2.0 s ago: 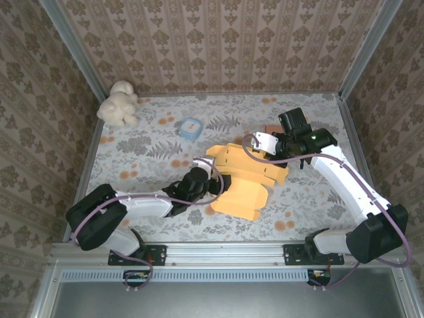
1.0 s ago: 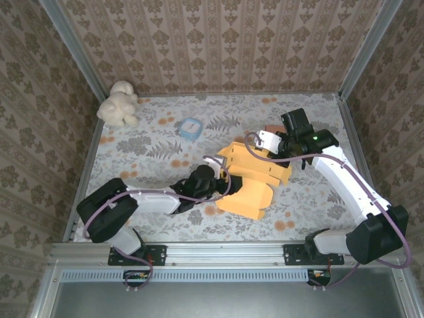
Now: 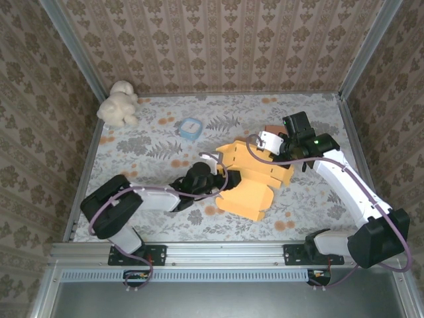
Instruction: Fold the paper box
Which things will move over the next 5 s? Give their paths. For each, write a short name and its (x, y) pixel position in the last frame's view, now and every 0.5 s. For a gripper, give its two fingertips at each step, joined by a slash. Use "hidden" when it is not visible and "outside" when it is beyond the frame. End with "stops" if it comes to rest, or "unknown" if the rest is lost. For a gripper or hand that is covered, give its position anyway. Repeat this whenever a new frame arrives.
yellow paper box: (251, 178) (247, 174) (239, 183) (230, 192) (225, 192) (219, 189) (216, 190) stops
robot's left gripper: (227, 171)/(240, 173) (206, 166)/(221, 170) (179, 164)/(196, 167) (160, 165)/(177, 164) (157, 170)/(174, 168) (157, 173)/(174, 171) (156, 174)/(173, 172) (160, 176)/(177, 174) (159, 179)/(175, 178) (164, 182)/(179, 181) (169, 183)/(184, 183)
robot's right gripper: (271, 153)/(271, 153) (269, 150)/(269, 150) (264, 158)/(264, 158) (242, 161)/(242, 160) (235, 164)/(235, 164) (233, 157)/(233, 156) (229, 165)/(229, 164) stops

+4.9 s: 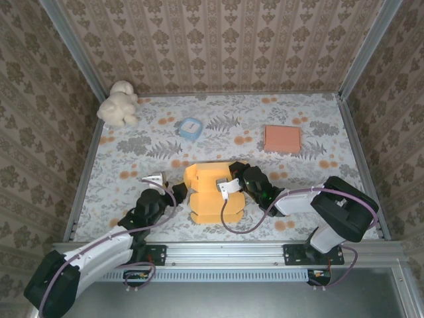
robot's left gripper: (167, 183)/(183, 183) (178, 185)/(192, 186) (181, 184)/(196, 187) (184, 182)/(199, 186) (190, 179)/(204, 184) (194, 177)/(204, 180) (194, 174)/(203, 176) (196, 174)/(207, 177) (193, 171)/(200, 171) (190, 169)/(196, 169) (187, 169)/(191, 169)

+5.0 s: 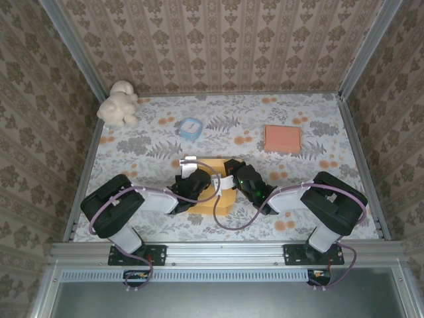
robot's right gripper: (226, 162)/(226, 162) (226, 161)/(226, 161) (228, 163)/(228, 162) (231, 164)/(231, 164) (230, 165)/(230, 165) (228, 166)/(228, 166) (227, 165)/(227, 165) (228, 170)/(229, 161) (235, 164)/(245, 157) (224, 171)/(236, 168) (222, 168)/(235, 166)

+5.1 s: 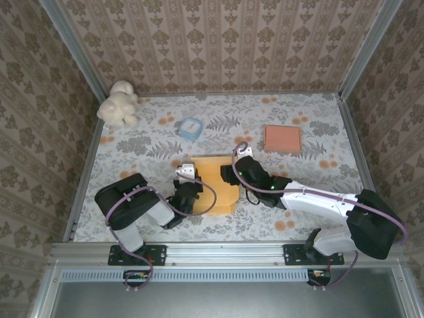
robot's left gripper: (191, 167)/(192, 167) (192, 168)/(193, 168) (192, 169)/(194, 169) (193, 169)/(195, 169) (195, 169)/(196, 169) (198, 168)/(199, 169) stops
robot's right gripper: (224, 166)/(237, 164) (227, 163)/(240, 162) (227, 166)/(239, 165) (223, 173)/(235, 172) (219, 174)/(230, 173) (216, 174)/(225, 172) (224, 180)/(234, 177) (240, 179)/(252, 177) (238, 181)/(250, 180) (223, 186)/(234, 183) (217, 186)/(228, 182)

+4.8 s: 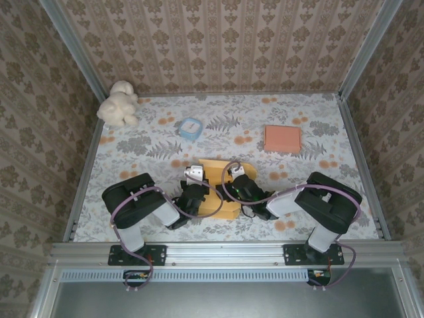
yellow paper box: (221, 188) (220, 188) (219, 188) (219, 188) (219, 189) (219, 190) (220, 191) (219, 191) (225, 191) (228, 191) (229, 191)
robot's left gripper: (198, 169)/(200, 169) (199, 169)/(200, 169) (197, 169)/(198, 169) (198, 169)/(200, 169) (200, 169)/(201, 169) (202, 169)/(203, 170) (203, 170)/(204, 170) (202, 170)/(203, 170) (206, 171)/(207, 171) (208, 171)/(209, 171) (210, 172)/(211, 172)
robot's right gripper: (218, 186)/(228, 183) (226, 188)/(237, 184) (270, 175)/(283, 176) (259, 182)/(272, 181) (255, 182)/(267, 180) (248, 184)/(259, 181) (244, 186)/(254, 183) (232, 189)/(240, 185) (236, 186)/(245, 183) (241, 182)/(249, 180) (246, 176)/(253, 175)

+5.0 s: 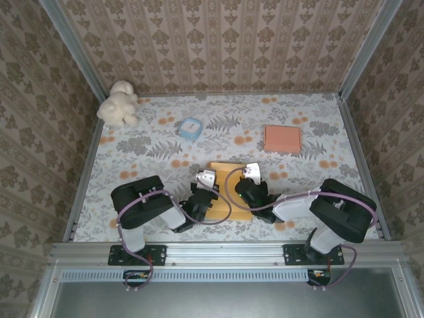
robot's left gripper: (210, 172)/(211, 173) (211, 173)/(213, 173) (210, 172)/(212, 172) (204, 170)/(206, 170) (210, 171)/(211, 171) (214, 171)/(215, 171) (215, 170)/(219, 171) (215, 175)/(223, 179) (198, 163)/(206, 165) (212, 166)/(217, 168) (220, 165)/(220, 165)
robot's right gripper: (246, 176)/(253, 174) (253, 177)/(260, 177) (249, 180)/(259, 179) (239, 183)/(251, 180) (253, 171)/(266, 169) (249, 169)/(262, 168) (251, 169)/(263, 169) stops

